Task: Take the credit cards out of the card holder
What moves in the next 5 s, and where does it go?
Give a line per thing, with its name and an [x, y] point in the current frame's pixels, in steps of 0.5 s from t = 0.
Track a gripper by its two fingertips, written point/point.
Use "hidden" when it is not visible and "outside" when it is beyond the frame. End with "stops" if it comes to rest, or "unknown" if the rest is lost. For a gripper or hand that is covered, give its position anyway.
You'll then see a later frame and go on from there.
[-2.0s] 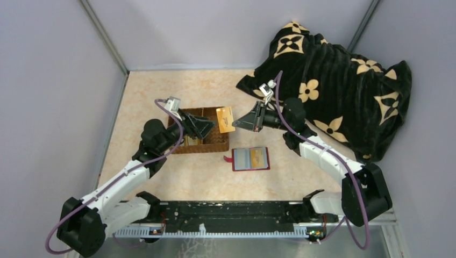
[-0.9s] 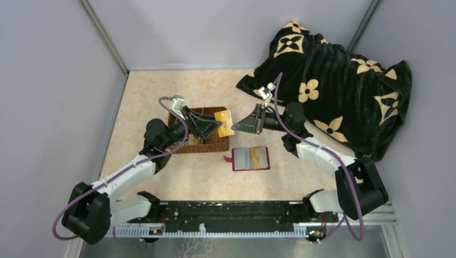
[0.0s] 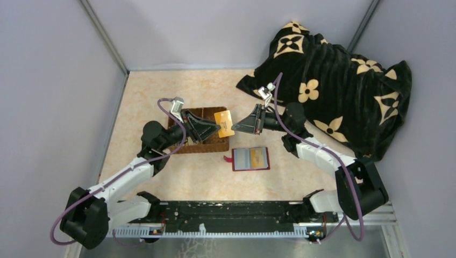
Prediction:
gold credit card: [224, 124] [224, 124] [223, 122] [216, 116] [205, 108] [196, 110] [189, 114] [190, 121] [191, 131] [189, 134] [190, 136]
robot's left gripper: [218, 123]/[220, 126] [219, 124]/[221, 127] [221, 125]/[221, 125] [212, 119]/[212, 119] [204, 110]/[204, 110] [194, 117]/[194, 117] [187, 114]/[187, 114] [191, 122]/[191, 122] [190, 132]/[190, 132] [189, 138]/[189, 138] [190, 139]/[190, 139]
robot's right gripper: [233, 127]/[233, 127] [233, 127]/[233, 127] [233, 127]/[233, 127] [234, 129]/[237, 128] [229, 98]/[236, 97] [246, 96]/[256, 98] [253, 105]/[263, 107] [258, 103]/[268, 105] stops

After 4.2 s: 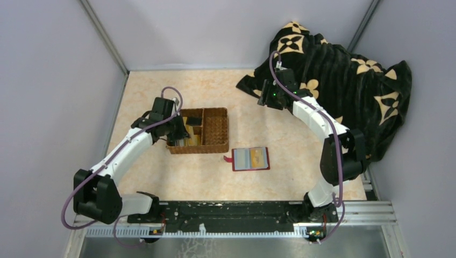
robot's left gripper: [189, 137]/[189, 137] [189, 138]/[189, 138] [191, 140]/[191, 140] [193, 140]/[193, 140] [185, 140]/[193, 139] [181, 133]/[189, 132] [198, 132]/[202, 132] [200, 142]/[204, 141] [202, 139]/[205, 138] [202, 130]/[206, 129] [196, 138]/[200, 137]

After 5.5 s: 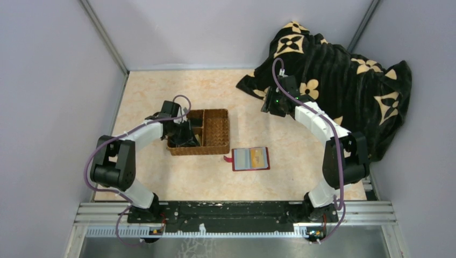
robot's left gripper: [195, 145]/[198, 144] [200, 107]/[204, 106] [214, 111]/[220, 112] [233, 128]/[237, 130] [254, 161]/[258, 163] [253, 164]/[257, 166] [251, 165]/[255, 166] [248, 160]/[253, 160] [241, 160]/[246, 160] [245, 159]/[250, 159] [245, 159]/[250, 159]
robot's right gripper: [263, 110]/[271, 112] [262, 110]/[270, 112] [258, 114]/[268, 114] [263, 143]/[276, 142] [273, 158]/[273, 158] [267, 157]/[267, 157] [263, 160]/[263, 160] [261, 158]/[261, 158] stops

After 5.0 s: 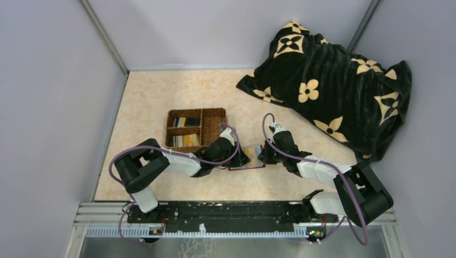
gold credit card: [250, 157] [249, 157] [249, 157] [249, 157] [249, 157] [248, 157] [248, 157] [247, 157] [245, 156] [241, 156] [238, 153]
robot's left gripper: [245, 159]/[250, 159] [245, 160]/[249, 159] [246, 160]/[250, 160] [248, 160]/[252, 160] [249, 160]/[249, 160] [248, 161]/[249, 161] [245, 162]/[248, 162] [246, 162]/[246, 162] [243, 160]/[243, 160] [236, 160]/[236, 160] [233, 160]/[233, 160]

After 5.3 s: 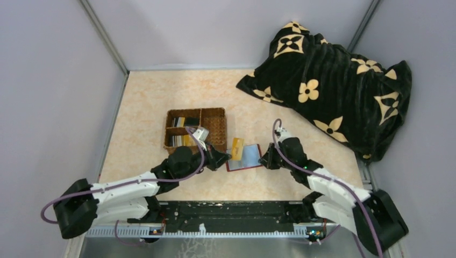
gold credit card: [237, 149] [233, 118] [237, 132] [240, 133] [239, 130] [232, 121] [226, 112] [220, 111] [215, 113] [213, 117] [213, 119]
robot's left gripper: [231, 154]/[231, 154] [226, 127]/[226, 127] [229, 139]/[229, 139] [233, 140]/[233, 140] [232, 139]/[232, 139] [222, 137]/[224, 139] [198, 145]/[202, 146] [192, 148]/[196, 149] [191, 149]/[195, 149] [188, 150]/[192, 150] [187, 150]/[191, 150]
robot's right gripper: [259, 160]/[259, 160] [249, 145]/[255, 142] [246, 130]/[251, 124] [246, 130]/[247, 128] [246, 131]/[246, 131] [243, 124]/[243, 124] [231, 109]/[231, 109] [220, 111]/[220, 111] [212, 112]/[212, 112] [212, 119]/[212, 119] [210, 117]/[210, 117]

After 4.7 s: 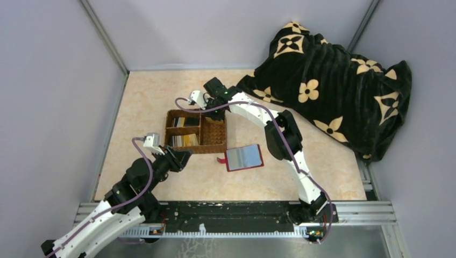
robot's left gripper: [187, 150]/[191, 150] [188, 150]/[192, 151] [189, 150]/[193, 150] [189, 149]/[193, 149] [190, 149]/[194, 149] [189, 148]/[196, 149] [198, 146]/[213, 150] [212, 153]/[226, 158] [207, 166]/[222, 168] [196, 152]/[212, 151] [196, 148]/[212, 147]
robot's right gripper: [212, 119]/[212, 119] [209, 118]/[209, 118] [209, 117]/[209, 117] [210, 117]/[211, 115] [212, 112]/[213, 110] [215, 121]/[216, 119] [233, 109]/[235, 107] [250, 142]/[257, 138] [251, 142]/[251, 142] [240, 151]/[248, 147] [232, 160]/[242, 155]

